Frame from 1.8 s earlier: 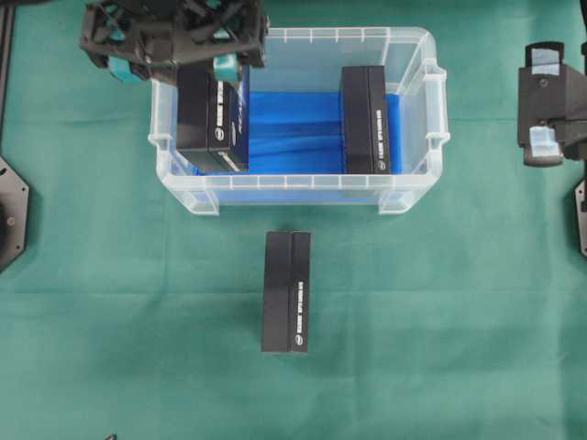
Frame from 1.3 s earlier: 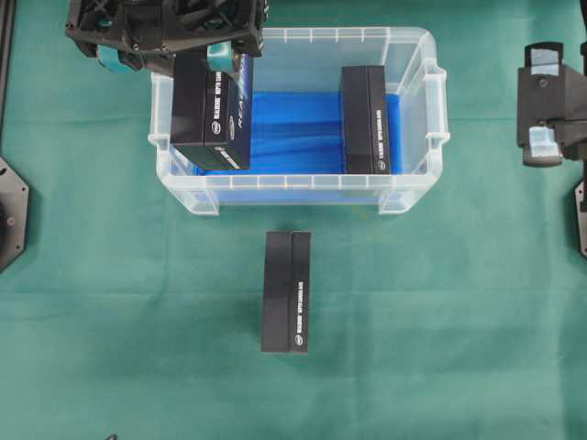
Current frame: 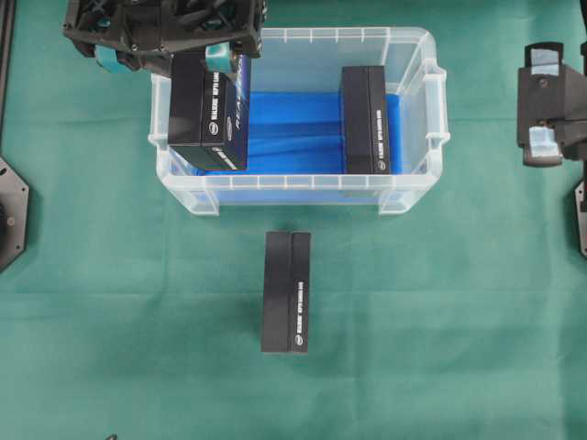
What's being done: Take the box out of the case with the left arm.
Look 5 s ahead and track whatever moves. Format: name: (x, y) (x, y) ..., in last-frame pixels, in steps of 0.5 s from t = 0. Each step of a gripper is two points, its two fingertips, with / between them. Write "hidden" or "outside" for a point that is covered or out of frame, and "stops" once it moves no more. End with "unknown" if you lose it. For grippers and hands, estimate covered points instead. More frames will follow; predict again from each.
black RealSense camera box: (209, 110) (209, 110) (211, 140) (193, 238) (196, 257) (200, 272) (205, 280) (207, 285) stops
robot's left gripper: (178, 58)/(227, 58) (177, 58)/(227, 58) (180, 91)/(230, 92) (159, 209)/(211, 209) (156, 247)/(207, 246) (170, 258)/(215, 258) (185, 272)/(224, 273) (186, 276)/(225, 279) (173, 276)/(236, 280) (165, 263)/(232, 265) (143, 227)/(218, 223)

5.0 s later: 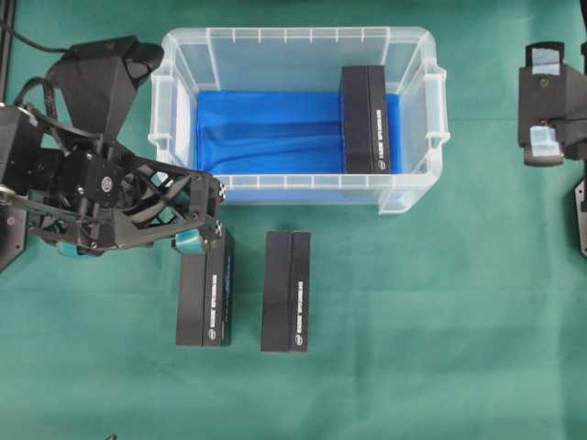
robot's left gripper: (143, 227)/(218, 223) (126, 225)/(202, 224) (22, 214)/(96, 215) (3, 194)/(76, 198) (7, 102)/(79, 102) (12, 89)/(85, 87) (29, 88)/(101, 87) (140, 80)/(214, 86) (265, 82)/(339, 90) (337, 99)/(410, 108) (349, 102)/(420, 111)

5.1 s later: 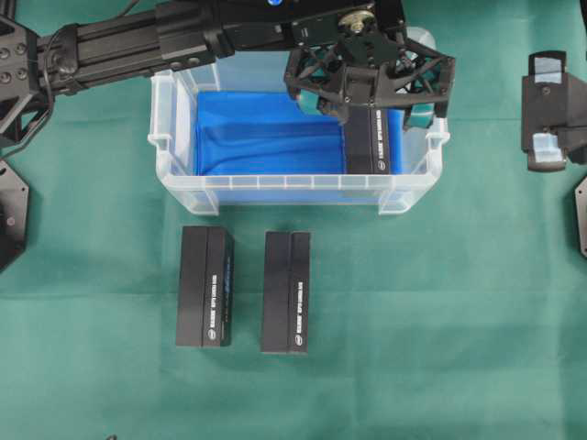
black RealSense camera box: (366, 123) (366, 123) (366, 123) (366, 123) (366, 123) (366, 123) (366, 123) (364, 123) (362, 124) (363, 122) (378, 108)
robot's left gripper: (344, 103)/(415, 112) (337, 104)/(408, 114) (342, 98)/(414, 105) (343, 99)/(414, 104) (338, 108)/(406, 113) (334, 111)/(398, 115) (339, 116)/(400, 118) (350, 116)/(390, 118) (349, 116)/(389, 118) (350, 110)/(391, 112) (364, 80)/(411, 80)

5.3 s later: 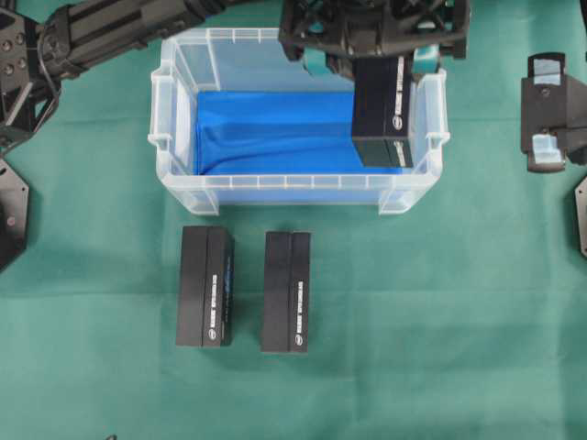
black RealSense camera box: (382, 100) (376, 93) (376, 93) (376, 93) (376, 93) (378, 99) (385, 154) (385, 254) (378, 286) (375, 280) (358, 284)
robot's left gripper: (365, 60)/(415, 60) (356, 50)/(408, 49) (356, 49)/(408, 48) (356, 49)/(407, 48) (355, 50)/(407, 49) (356, 52)/(408, 51) (366, 120)/(420, 118) (364, 242)/(420, 242) (357, 260)/(411, 262) (354, 259)/(402, 261) (340, 271)/(382, 273)

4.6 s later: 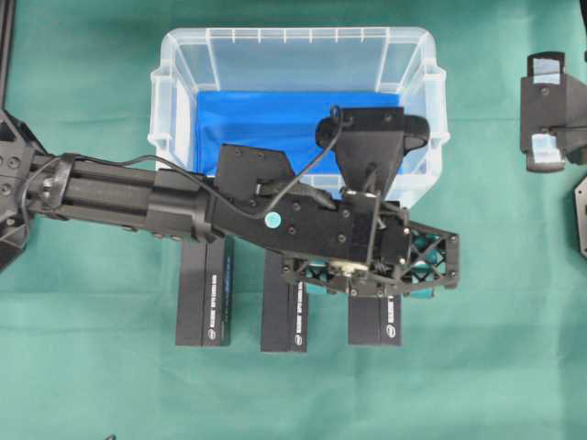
black RealSense camera box: (374, 279) (355, 285) (345, 289) (348, 290) (350, 291) stops
robot's left gripper: (357, 260)/(404, 262) (335, 274)/(376, 275) (334, 280)/(373, 281) (328, 281)/(379, 282) (327, 280)/(388, 282) (327, 271)/(391, 272) (339, 264)/(411, 263) (331, 260)/(403, 260) (252, 245)/(323, 249) (117, 231)/(185, 234) (54, 218)/(116, 221)

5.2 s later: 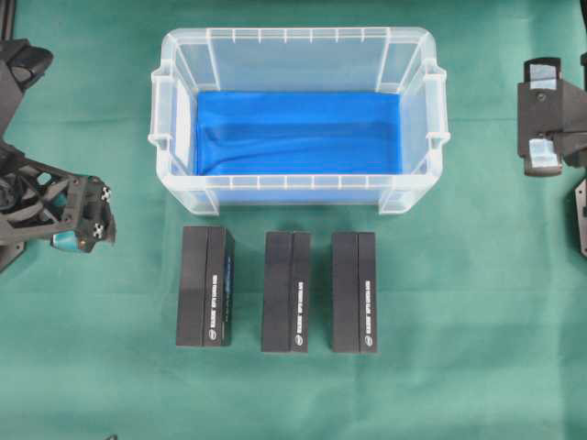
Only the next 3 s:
robot's left gripper: (53, 218)/(115, 221) (55, 168)/(118, 168) (35, 104)/(99, 102) (30, 94)/(95, 91) (31, 93)/(96, 90) (37, 91)/(101, 88) (37, 91)/(101, 88)

